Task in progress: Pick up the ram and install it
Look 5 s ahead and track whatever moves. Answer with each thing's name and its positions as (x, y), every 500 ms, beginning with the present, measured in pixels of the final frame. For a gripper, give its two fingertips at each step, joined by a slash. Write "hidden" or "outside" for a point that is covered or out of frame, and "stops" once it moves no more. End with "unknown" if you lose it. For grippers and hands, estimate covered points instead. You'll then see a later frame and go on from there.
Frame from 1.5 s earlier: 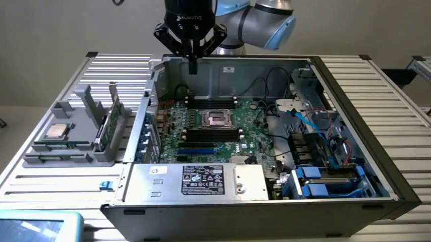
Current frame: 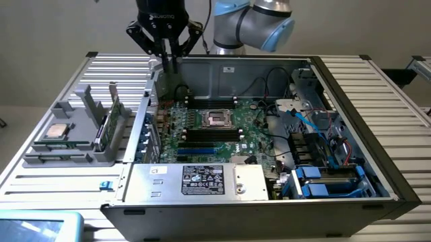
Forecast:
gripper: (174, 71)/(172, 71) (167, 71)/(157, 71) (156, 70)/(146, 70) (144, 70)/(135, 70) (133, 70)/(123, 69) (121, 70)/(112, 69) (109, 70)/(100, 69) (97, 69)/(88, 69) (86, 69)/(76, 69) (74, 69)/(64, 68) (62, 69)/(53, 68)

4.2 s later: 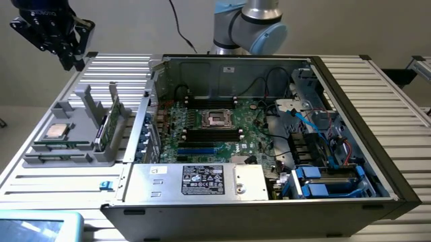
gripper: (81, 69)/(71, 68) (69, 69)/(60, 68) (58, 69)/(48, 68) (46, 69)/(36, 68) (42, 69)/(32, 68) (41, 69)/(31, 68) (41, 68)/(31, 68) (40, 67)/(29, 67) stops

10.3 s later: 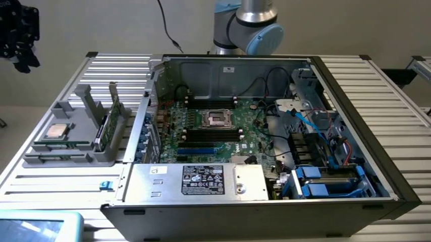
gripper: (33, 67)/(25, 72) (33, 67)/(26, 72) (33, 67)/(26, 72) (33, 67)/(27, 72) (33, 67)/(27, 72) (32, 67)/(26, 72) (29, 72)/(23, 78) (26, 80)/(20, 86) (24, 87)/(18, 93) (23, 94)/(17, 100) (22, 101)/(16, 108)

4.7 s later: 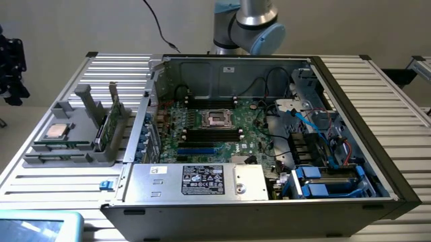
gripper: (23, 97)/(17, 103) (22, 105)/(16, 111) (21, 113)/(15, 120) (21, 119)/(15, 127) (23, 123)/(17, 130) (26, 126)/(20, 134) (29, 129)/(24, 136) (35, 131)/(30, 138) (41, 131)/(37, 138) (45, 132)/(41, 139) (43, 135)/(40, 141)

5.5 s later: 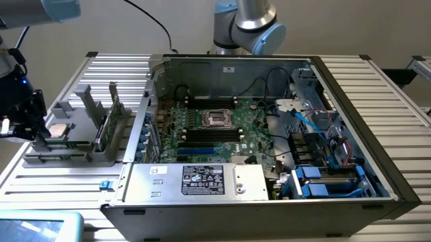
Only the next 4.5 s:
gripper: (44, 137)/(41, 144) (46, 140)/(43, 147) (47, 143)/(44, 150) (49, 147)/(46, 154) (50, 151)/(47, 158) (52, 154)/(49, 161) (54, 155)/(51, 162) stops

